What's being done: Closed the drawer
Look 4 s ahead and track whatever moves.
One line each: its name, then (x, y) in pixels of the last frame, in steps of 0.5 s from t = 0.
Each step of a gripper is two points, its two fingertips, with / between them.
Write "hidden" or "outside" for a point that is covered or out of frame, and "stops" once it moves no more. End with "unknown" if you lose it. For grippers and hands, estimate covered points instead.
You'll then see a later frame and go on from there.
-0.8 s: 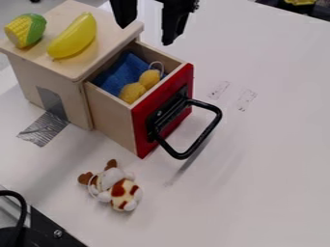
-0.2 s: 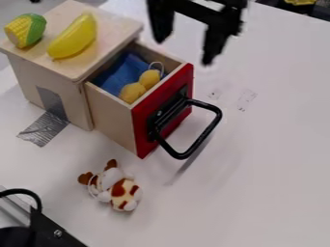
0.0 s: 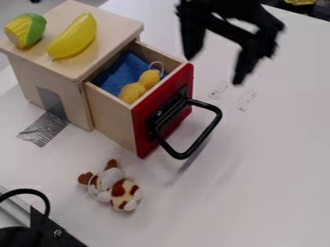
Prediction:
red-fronted wooden drawer with black handle: (143, 101) (143, 101) (143, 101) (143, 101) (141, 100) (109, 89) (98, 85) stops
yellow toy banana: (74, 38) (74, 38) (74, 38) (74, 38) (74, 38) (66, 38) (64, 38) (66, 38) (67, 38)
toy corn cob: (25, 30) (25, 30) (25, 30) (25, 30) (25, 30) (17, 26) (16, 27) (21, 30) (23, 31)
black robot gripper: (189, 59)/(236, 84) (189, 100)/(228, 128) (182, 132)/(213, 162) (179, 147)/(205, 171) (181, 155)/(191, 163) (144, 134)/(153, 142) (132, 128)/(142, 135) (131, 124)/(151, 136) (142, 106)/(179, 125)

